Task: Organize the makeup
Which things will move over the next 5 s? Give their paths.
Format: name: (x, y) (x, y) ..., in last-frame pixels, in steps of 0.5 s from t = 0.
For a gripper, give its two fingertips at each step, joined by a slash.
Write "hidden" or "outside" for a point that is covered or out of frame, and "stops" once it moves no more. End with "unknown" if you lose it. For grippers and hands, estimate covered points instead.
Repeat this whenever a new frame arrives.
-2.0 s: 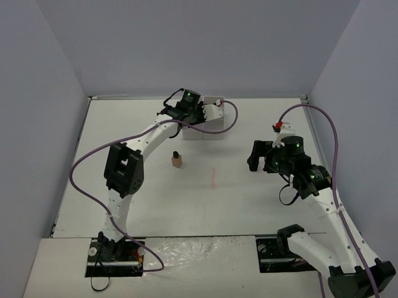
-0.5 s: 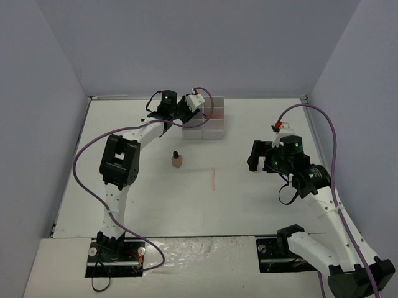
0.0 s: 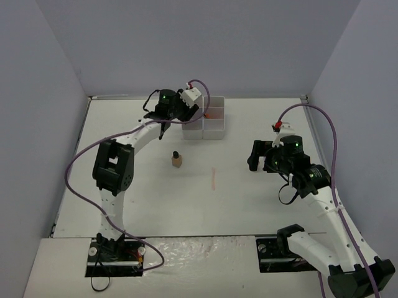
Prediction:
thin pink makeup stick: (213, 179) (213, 179) (213, 179) (212, 179) (206, 178) hidden hidden hidden hidden hidden (190, 106)
robot's left gripper: (188, 105)/(195, 113) (205, 135)/(223, 139) (203, 171)/(217, 172) (209, 174)/(215, 175) (207, 171)/(209, 172) (199, 124)/(200, 125) (200, 104)/(201, 105) (198, 105)/(199, 107) (196, 108)/(198, 110) (186, 107)/(194, 116) (154, 111)/(176, 115)

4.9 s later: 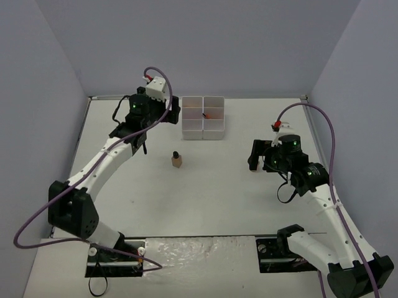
square foundation bottle with black cap: (177, 160) (177, 160) (177, 160) (177, 160) (177, 160) (177, 160) (177, 160) (176, 160) (179, 150) (186, 130) (187, 122)
robot's left gripper: (159, 103)/(181, 109) (149, 144)/(171, 146) (157, 144)/(178, 148) (161, 144)/(182, 148) (163, 145)/(183, 151) (168, 149)/(185, 154) (171, 155)/(181, 157) (174, 154)/(180, 156) (176, 153)/(180, 154) (185, 122)/(190, 122) (184, 120)/(189, 119)

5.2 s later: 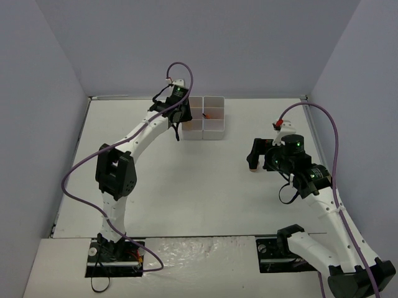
round foundation bottle with silver cap: (254, 165) (254, 165) (254, 165) (254, 165) (254, 165) (254, 165) (254, 164) (253, 164) (251, 164) hidden (195, 155)
robot's left gripper: (183, 118)/(188, 117) (184, 119)/(188, 118) (183, 120)/(187, 120) (184, 124)/(189, 123) (182, 124)/(191, 122) (174, 122)/(191, 120) (148, 131)/(170, 132) (137, 154)/(159, 157) (135, 153)/(158, 156) (133, 156)/(155, 159) (136, 159)/(159, 162)
robot's right gripper: (248, 158)/(272, 157) (248, 159)/(271, 159) (248, 160)/(271, 159) (248, 161)/(271, 161) (247, 163)/(271, 163) (247, 163)/(271, 164) (245, 163)/(265, 166) (245, 160)/(260, 162) (239, 160)/(247, 161) (197, 157)/(203, 153) (191, 162)/(202, 154)

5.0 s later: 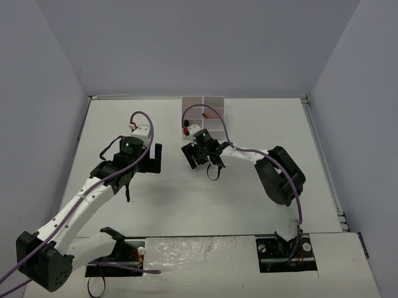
round foundation bottle with silver cap: (195, 155) (195, 155) (195, 155) (195, 155) (195, 155) (195, 154) (197, 147) (198, 126) (195, 118) (196, 119) (195, 123)
robot's left gripper: (137, 159)/(159, 162) (153, 150)/(174, 153) (184, 149)/(201, 155) (191, 151)/(201, 154) (193, 149)/(201, 152) (194, 151)/(200, 153) (196, 148)/(200, 149) (194, 114)/(199, 114) (194, 114)/(198, 115) (194, 117)/(198, 117) (192, 121)/(196, 121)
robot's right gripper: (190, 163)/(203, 154) (205, 145)/(227, 134) (242, 150)/(267, 147) (242, 155)/(267, 152) (242, 156)/(267, 152) (242, 156)/(267, 152) (242, 158)/(267, 154) stops

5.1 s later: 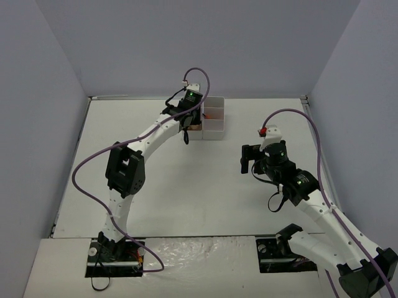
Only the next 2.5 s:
robot's left gripper: (193, 120)/(197, 120) (195, 124)/(199, 124) (191, 123)/(203, 124) (177, 110)/(196, 111) (113, 134)/(141, 133) (89, 162)/(117, 156)
robot's right gripper: (242, 160)/(266, 156) (241, 160)/(266, 156) (242, 160)/(266, 157) (245, 149)/(271, 147) (276, 135)/(307, 137) (282, 135)/(313, 139)

